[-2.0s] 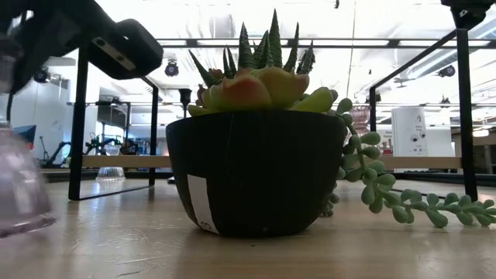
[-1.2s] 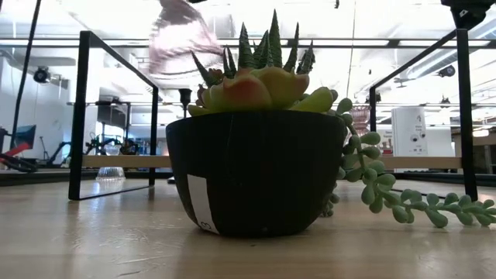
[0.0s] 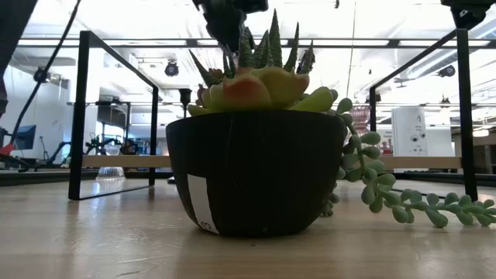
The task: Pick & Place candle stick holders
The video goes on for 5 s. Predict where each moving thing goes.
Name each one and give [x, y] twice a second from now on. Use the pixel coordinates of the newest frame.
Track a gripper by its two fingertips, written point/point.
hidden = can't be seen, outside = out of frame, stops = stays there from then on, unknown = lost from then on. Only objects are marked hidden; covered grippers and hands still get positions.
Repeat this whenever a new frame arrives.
robot's left gripper: [246, 61]/[245, 60] [260, 88]/[260, 86] [263, 105]/[262, 104] [263, 109]/[262, 108] [264, 113]/[264, 111] [266, 115]/[266, 113] [267, 115]/[266, 113] [266, 115]/[266, 113] [266, 116]/[265, 113] [267, 109]/[266, 105] [248, 80]/[247, 74]

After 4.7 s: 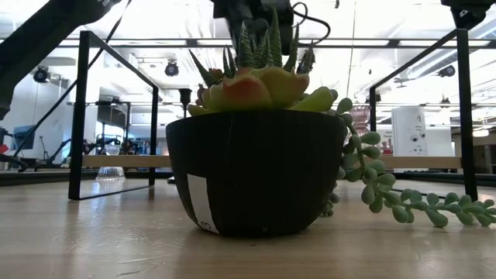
robot's left gripper: [265, 98]/[265, 94] [235, 59]/[234, 54] [183, 39]/[184, 36] [147, 77]/[151, 76] [142, 112]/[148, 113] [139, 128]/[147, 128] [150, 137]/[156, 137] [133, 104]/[138, 107] [118, 127]/[125, 129] [115, 140]/[121, 143] [119, 136]/[125, 139]

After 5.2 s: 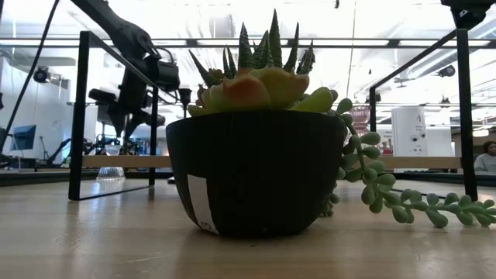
clear ribbed glass candle holder: [111, 164] [111, 164] [113, 163] [118, 162] [136, 116] [157, 73] [184, 50] [202, 49] [214, 57] [218, 71] hidden
robot's left gripper: [122, 135]/[128, 138] [118, 144]/[124, 147] [116, 154]/[121, 157] [125, 155]/[127, 156] [133, 112]/[135, 113] [151, 48]/[153, 47] [174, 28]/[175, 26] [195, 22]/[196, 21] [207, 31]/[207, 30] [212, 46]/[212, 45] [213, 87]/[213, 86]

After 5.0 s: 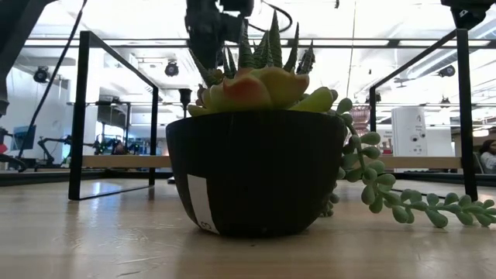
robot's left gripper: [213, 87]/[213, 86] [214, 106]/[215, 105] [213, 116]/[214, 115] [213, 116]/[214, 115] [214, 114]/[215, 114] [211, 117]/[213, 116] [211, 119]/[213, 117] [216, 118]/[218, 116] [220, 117]/[222, 114] stops

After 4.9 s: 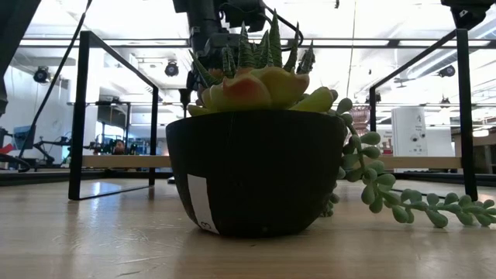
robot's left gripper: [222, 116]/[224, 114] [223, 109]/[226, 106] [214, 83]/[219, 76] [182, 38]/[189, 31] [88, 18]/[95, 6] outside outside outside outside outside outside

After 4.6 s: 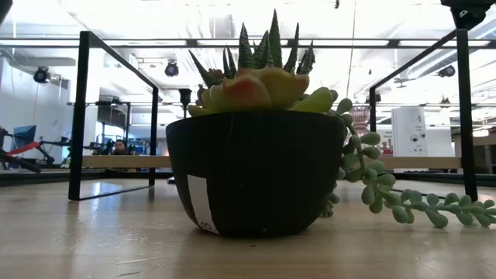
pink ribbed glass candle holder: hidden hidden hidden [162, 93] [173, 122] [175, 135] stops
robot's left gripper: outside outside [99, 26]/[99, 23] [160, 64]/[160, 63] [174, 99]/[173, 99] [175, 116]/[174, 117] [177, 118]/[177, 118] [175, 117]/[175, 117] [175, 116]/[175, 116] [175, 116]/[175, 116] [176, 111]/[176, 111]

